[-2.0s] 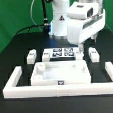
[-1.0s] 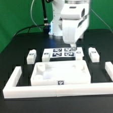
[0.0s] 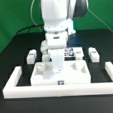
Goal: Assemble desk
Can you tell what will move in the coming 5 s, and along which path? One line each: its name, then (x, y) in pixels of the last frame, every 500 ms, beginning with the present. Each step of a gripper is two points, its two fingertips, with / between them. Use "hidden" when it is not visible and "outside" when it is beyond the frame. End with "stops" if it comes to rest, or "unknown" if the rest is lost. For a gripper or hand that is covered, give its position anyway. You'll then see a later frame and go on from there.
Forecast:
white square tabletop: (61, 73) (61, 75) (61, 75) (71, 76) (78, 76) (82, 76) stops
gripper: (60, 70)/(59, 62) (60, 67)/(59, 65) (59, 66)/(59, 66) (65, 67)/(65, 66) (76, 67)/(76, 67) (79, 67)/(79, 67) (80, 71)/(78, 63) (80, 72)/(78, 63) (78, 66)/(79, 57) (88, 60)/(96, 53) (90, 58)/(102, 53)

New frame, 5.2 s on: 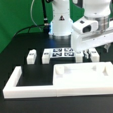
white table leg with tags: (94, 55) (94, 55) (94, 55) (94, 55) (94, 55) (95, 55) (96, 52) (97, 46) (98, 43) (98, 43) (99, 46)
gripper: (90, 58)/(104, 53) (91, 57)/(106, 53) (92, 56)/(108, 54) (91, 54)/(106, 52) (91, 56)/(106, 54) (91, 58)/(106, 56) (95, 57)/(102, 56) (95, 53)/(102, 52) (95, 41)/(102, 40) (96, 36)/(103, 34) (97, 38)/(105, 35)

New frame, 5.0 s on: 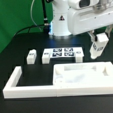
white table leg with tags: (99, 46) (102, 50) (104, 54) (106, 58) (109, 62) (110, 65) stops
gripper: (97, 38)/(105, 35) (102, 40)/(110, 38) (104, 46)/(112, 44) (107, 49)/outside (108, 53)/outside (107, 54)/outside (104, 55)/outside (102, 55)/outside (101, 56)/outside (102, 58)/outside (105, 58)/outside

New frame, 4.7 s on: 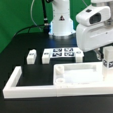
gripper: (103, 58)/outside (106, 57)/outside (104, 56)/outside (104, 55)/(112, 57) (101, 55)/outside (101, 56)/outside (106, 57)/outside (107, 56)/outside (108, 56)/outside (103, 56)/outside (103, 58)/outside

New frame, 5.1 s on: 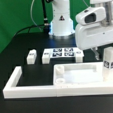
gripper: (102, 58)/outside (106, 58)/outside (105, 57)/outside (104, 56)/(112, 58) (101, 56)/outside (100, 58)/outside (104, 59)/outside (106, 57)/outside (105, 56)/outside (107, 55)/outside (101, 56)/outside

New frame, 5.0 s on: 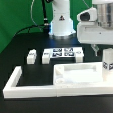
white square tabletop: (84, 76) (84, 76) (84, 76) (84, 76) (84, 76) (84, 75) (83, 72) (82, 74) stops
gripper: (101, 56)/outside (101, 59)/outside (105, 58)/outside (106, 58)/outside (104, 57)/(110, 59) (106, 56)/(109, 60) (112, 56)/(111, 60) outside outside outside (109, 43)/outside

